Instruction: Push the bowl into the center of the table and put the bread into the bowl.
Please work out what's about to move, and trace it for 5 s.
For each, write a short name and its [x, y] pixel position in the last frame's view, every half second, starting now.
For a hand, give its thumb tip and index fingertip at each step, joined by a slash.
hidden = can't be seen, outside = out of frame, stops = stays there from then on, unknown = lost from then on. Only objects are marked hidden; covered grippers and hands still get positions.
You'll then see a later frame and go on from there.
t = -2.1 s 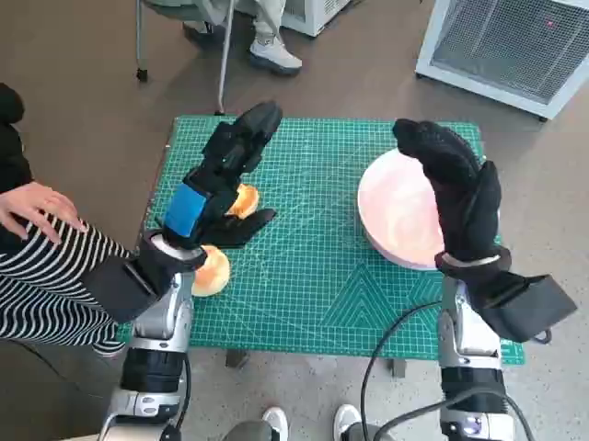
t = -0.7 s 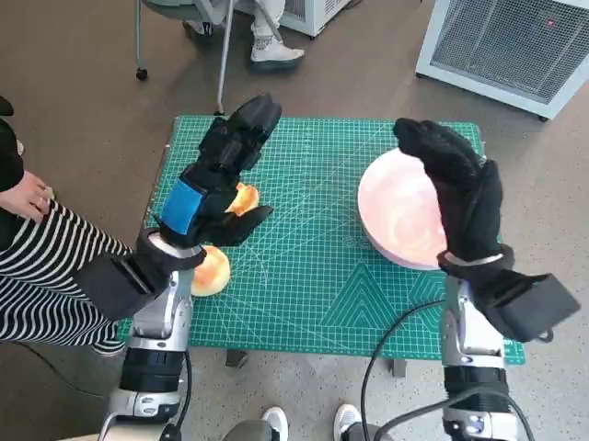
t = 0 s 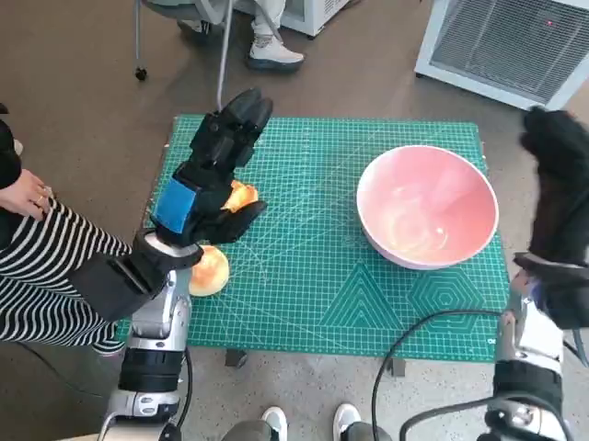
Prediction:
pink bowl: [427, 208] [427, 208] [427, 208] [421, 208] [392, 210] [363, 214] [344, 215] [325, 216] stops
left robot hand: [264, 205]/[269, 102] [262, 207]/[266, 105] [260, 209]/[264, 107] [256, 212]/[259, 111] [246, 216]/[245, 117] [238, 217]/[234, 120] [234, 218]/[228, 121] [230, 220]/[223, 122] [247, 213]/[244, 110] [265, 207]/[266, 98] [258, 201]/[263, 89]
right robot hand: [587, 158]/[532, 112] [584, 162]/[531, 128] [578, 167]/[529, 144] [566, 168]/[520, 155] [527, 156]/[481, 146] [493, 142]/[447, 134] [476, 135]/[429, 128] [458, 129]/[411, 121] [468, 134]/[405, 114] [477, 139]/[399, 107] [478, 143]/[393, 107]

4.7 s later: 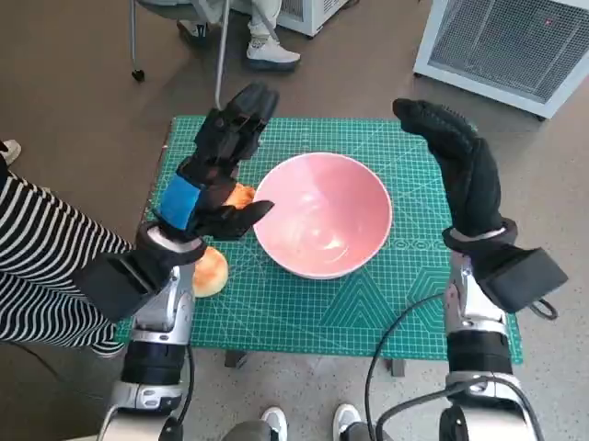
left robot hand: [271, 204]/[274, 94] [250, 199]/[255, 86] [228, 193]/[236, 78] [203, 191]/[223, 85] [187, 196]/[222, 112] [198, 205]/[233, 135] [205, 219]/[238, 156] [208, 221]/[241, 171] [212, 221]/[239, 182] [213, 219]/[236, 187] [208, 215]/[229, 187]
right robot hand: [481, 141]/[397, 105] [476, 145]/[391, 109] [470, 149]/[386, 113] [467, 152]/[384, 116] [468, 152]/[387, 116] [475, 152]/[391, 116] [481, 153]/[397, 117] [482, 156]/[399, 119] [480, 157]/[397, 121] [477, 157]/[394, 121] [475, 158]/[393, 122]

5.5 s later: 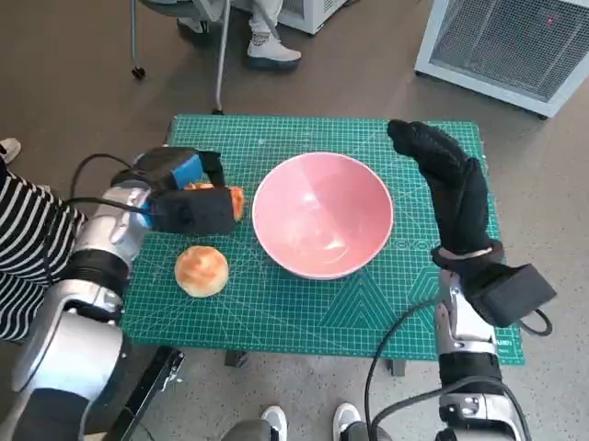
left robot hand: [202, 210]/[221, 185] [184, 168]/[212, 146] [199, 126]/[224, 108] [215, 138]/[247, 107] [199, 175]/[240, 118] [199, 208]/[237, 137] [214, 237]/[237, 172] [218, 238]/[237, 174] [214, 234]/[237, 177] [212, 230]/[234, 184] [210, 223]/[231, 184]
right robot hand: [473, 160]/[391, 124] [473, 164]/[391, 127] [471, 165]/[390, 130] [472, 165]/[390, 130] [475, 168]/[394, 132] [474, 170]/[393, 135] [474, 168]/[393, 133] [479, 169]/[397, 134] [483, 172]/[400, 137] stops

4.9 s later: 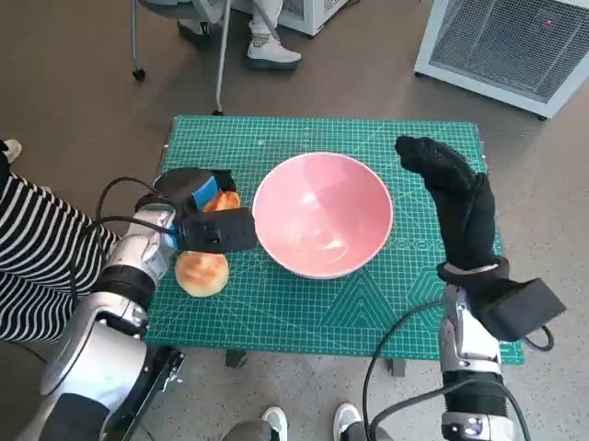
long ridged bread roll: [210, 203] [205, 187] [246, 175] [291, 164] [321, 196] [325, 222] [327, 234] stops
left robot hand: [212, 227]/[233, 188] [205, 211]/[228, 173] [243, 198]/[275, 159] [284, 185]/[325, 144] [308, 214]/[354, 180] [309, 236]/[359, 197] [291, 241]/[347, 187] [235, 241]/[293, 165] [186, 260]/[234, 177] [189, 281]/[235, 205] [194, 294]/[237, 224]
right robot hand: [481, 175]/[399, 141] [484, 175]/[400, 140] [486, 176]/[401, 141] [489, 178]/[402, 143] [491, 181]/[404, 145] [494, 184]/[406, 148] [497, 186]/[409, 149] [499, 188]/[410, 150] [499, 187]/[409, 149] [496, 184]/[406, 148] [495, 183]/[405, 148]

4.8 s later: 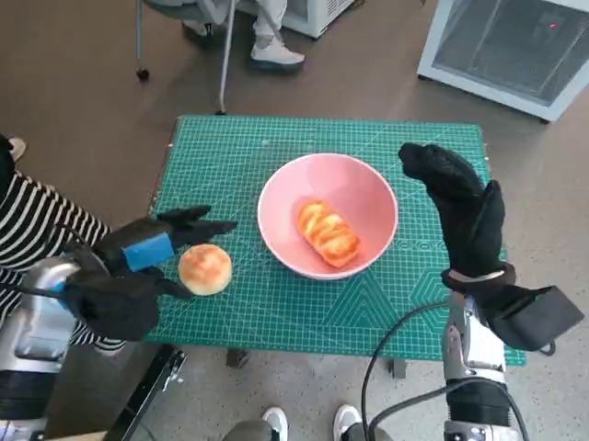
round bread bun: [203, 270] [205, 264] [206, 258] [203, 253] [193, 258] [199, 224] [261, 187] [307, 199] hidden [291, 226] [291, 226]
left robot hand: [191, 296]/[236, 224] [200, 291]/[239, 225] [208, 287]/[243, 226] [203, 280]/[239, 235] [190, 283]/[226, 250] [202, 255]/[232, 214] [262, 220]/[299, 175] [304, 230]/[345, 191] [311, 241]/[354, 191] [312, 241]/[359, 166] [306, 219]/[338, 127]
right robot hand: [493, 182]/[404, 147] [497, 184]/[407, 149] [501, 186]/[410, 152] [500, 186]/[409, 152] [497, 187]/[408, 152] [495, 186]/[407, 152] [495, 185]/[407, 152] [501, 190]/[411, 154] [511, 194]/[419, 156] [519, 194]/[425, 154] [525, 186]/[428, 141]

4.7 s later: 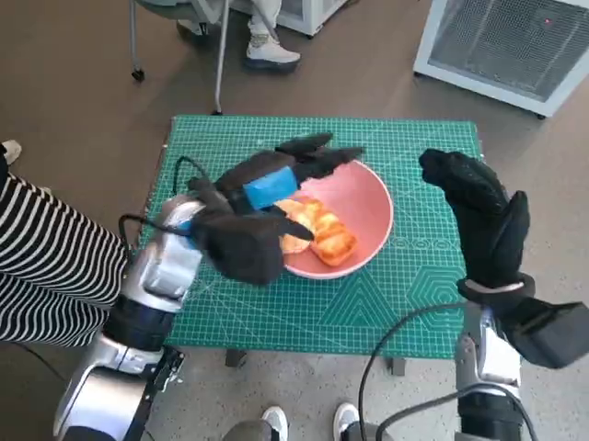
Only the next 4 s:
left robot hand: [312, 237]/[362, 151] [302, 207]/[322, 112] [292, 184]/[291, 81] [286, 188]/[291, 84] [280, 193]/[292, 86] [281, 196]/[296, 87] [281, 198]/[297, 87] stops
right robot hand: [520, 193]/[426, 152] [528, 181]/[429, 134] [534, 170]/[430, 117] [528, 159]/[425, 109] [522, 148]/[419, 101] [524, 145]/[420, 97] [530, 147]/[424, 97] [533, 147]/[428, 98] [537, 148]/[432, 98]

